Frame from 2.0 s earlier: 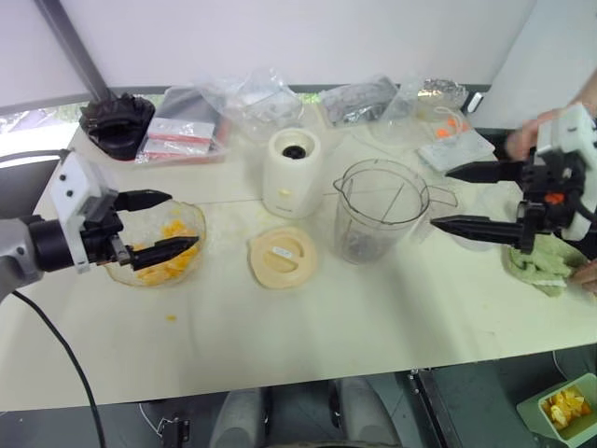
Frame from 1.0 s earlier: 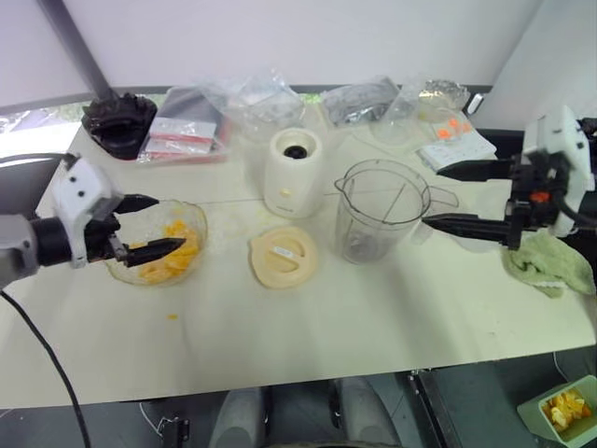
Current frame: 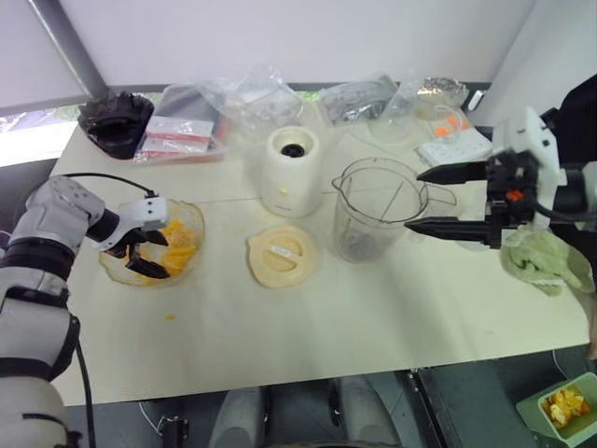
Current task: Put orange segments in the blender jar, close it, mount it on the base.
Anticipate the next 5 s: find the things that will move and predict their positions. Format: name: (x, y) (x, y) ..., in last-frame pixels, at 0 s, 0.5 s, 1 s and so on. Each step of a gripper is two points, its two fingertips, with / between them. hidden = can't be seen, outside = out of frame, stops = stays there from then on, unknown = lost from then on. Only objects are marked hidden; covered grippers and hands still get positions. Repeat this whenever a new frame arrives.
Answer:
clump of orange segments: (180, 251) (180, 251) (180, 251) (178, 250) (175, 247) (206, 222) (289, 167) (371, 113) (367, 163) (363, 203) (359, 243)
left gripper: (171, 276)/(169, 245) (180, 275)/(178, 246) (190, 271)/(184, 245) (192, 266)/(182, 245) (192, 257)/(178, 241) (223, 231)/(209, 215) (307, 180)/(293, 161) (391, 130)/(378, 107) (388, 150)/(376, 122) (386, 152)/(374, 119) (384, 155)/(373, 116)
right gripper: (403, 224)/(416, 178) (402, 222)/(416, 175) (399, 209)/(415, 161) (394, 199)/(412, 151) (392, 194)/(411, 146) (398, 198)/(422, 152) (413, 214)/(445, 171) (427, 230)/(469, 190) (431, 245)/(478, 209) (433, 258)/(482, 227) (436, 271)/(487, 245)

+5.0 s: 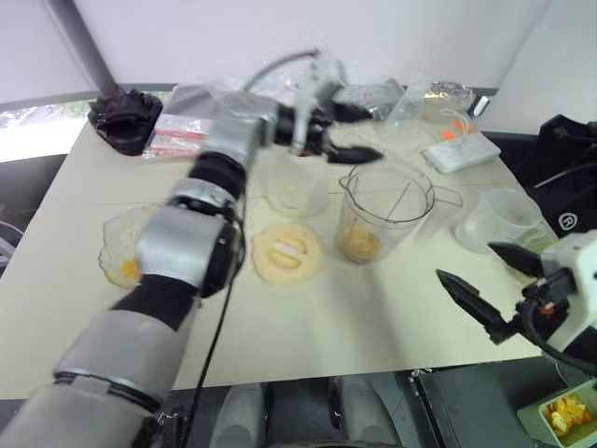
translucent plastic measuring cup: (493, 220) (493, 220) (493, 220) (493, 220) (493, 220) (498, 224) (496, 224) (495, 220) (505, 194) (513, 153) (503, 131)
left gripper: (384, 155)/(373, 116) (307, 201)/(304, 165) (295, 251)/(277, 217) (294, 253)/(275, 221) (293, 251)/(274, 218) (293, 249)/(273, 215) (295, 248)/(275, 214) (296, 247)/(277, 213) (301, 245)/(281, 210) (308, 239)/(288, 203) (314, 230)/(296, 194)
right gripper: (436, 271)/(487, 245) (493, 265)/(547, 258) (524, 245)/(564, 240) (528, 236)/(561, 229) (522, 230)/(553, 224) (519, 236)/(540, 226) (517, 229)/(532, 223) (522, 224)/(535, 218) (537, 200)/(547, 192) (550, 163)/(559, 155) (540, 147)/(549, 137)

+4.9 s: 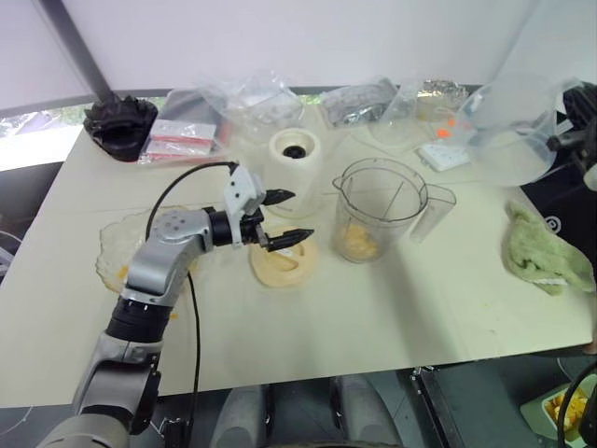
translucent plastic measuring cup: (510, 129) (474, 140) (458, 146) (488, 138) (502, 158) (495, 190) (488, 221) (488, 224) stops
left gripper: (314, 231)/(296, 194) (314, 227)/(296, 192) (314, 227)/(295, 192) (315, 226)/(296, 191) (314, 227)/(294, 191) (312, 229)/(292, 193) (310, 231)/(290, 194) (310, 238)/(294, 200) (288, 248)/(283, 210) (287, 251)/(289, 222) (293, 255)/(294, 236)
right gripper: (549, 144)/(558, 134) (504, 162)/(515, 149) (492, 166)/(502, 155) (527, 146)/(536, 136) (543, 162)/(553, 154) (527, 196)/(539, 191) (511, 231)/(526, 227) (507, 240)/(550, 244) (504, 238)/(557, 230) (469, 234)/(524, 213) (466, 237)/(521, 218)

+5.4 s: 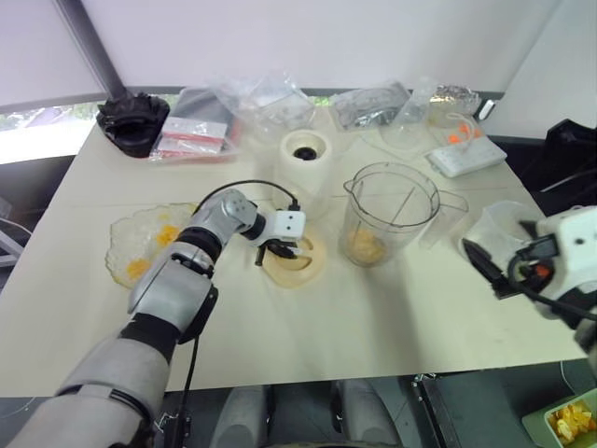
clump of orange segments: (359, 243) (359, 243) (359, 243) (345, 244) (326, 249) (315, 255) (316, 257) (323, 259) (329, 260) (321, 259) (322, 230)
pale yellow blender lid: (293, 256) (299, 238) (304, 211) (327, 132) (333, 150) (326, 191) (324, 201) (331, 205) (338, 208) (326, 209) (325, 174)
clear blender jar: (379, 209) (381, 210) (382, 211) (362, 210) (338, 214) (325, 220) (325, 223) (331, 225) (337, 228) (327, 227) (327, 196)
left gripper: (297, 258)/(298, 246) (304, 240)/(303, 229) (308, 215)/(306, 202) (329, 137)/(323, 118) (335, 154)/(331, 135) (328, 194)/(328, 178) (327, 203)/(327, 188) (336, 205)/(334, 190) (345, 207)/(340, 193) (346, 156)/(322, 135) (269, 194)/(239, 171)
right gripper: (463, 240)/(519, 222) (432, 236)/(472, 223) (423, 221)/(445, 214) (406, 213)/(421, 208) (384, 213)/(396, 208) (370, 218)/(381, 212) (370, 220)/(381, 214) (376, 223)/(386, 216) (382, 225)/(392, 218) (374, 222)/(384, 217) (373, 189)/(383, 183)

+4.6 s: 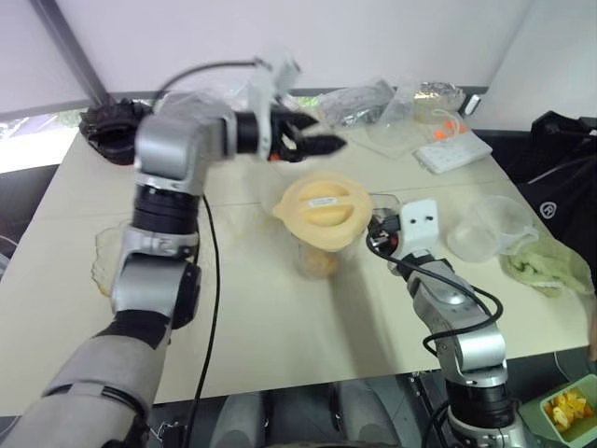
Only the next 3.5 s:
clump of orange segments: (319, 259) (323, 223) (341, 139) (313, 109) (280, 119) (284, 128) (289, 138) (291, 142)
pale yellow blender lid: (325, 210) (326, 165) (368, 48) (338, 2) (291, 14) (289, 28) (293, 43) (294, 49)
clear blender jar: (326, 227) (327, 189) (357, 96) (327, 62) (287, 74) (288, 86) (293, 96) (294, 100)
left gripper: (347, 143)/(319, 120) (250, 206)/(219, 184) (261, 228)/(229, 205) (264, 238)/(230, 214) (262, 240)/(226, 217) stops
right gripper: (373, 222)/(383, 217) (373, 181)/(383, 175) (411, 79)/(421, 71) (380, 43)/(389, 35) (333, 56)/(343, 48) (334, 65)/(343, 58) (338, 77)/(347, 70) (340, 82)/(349, 75)

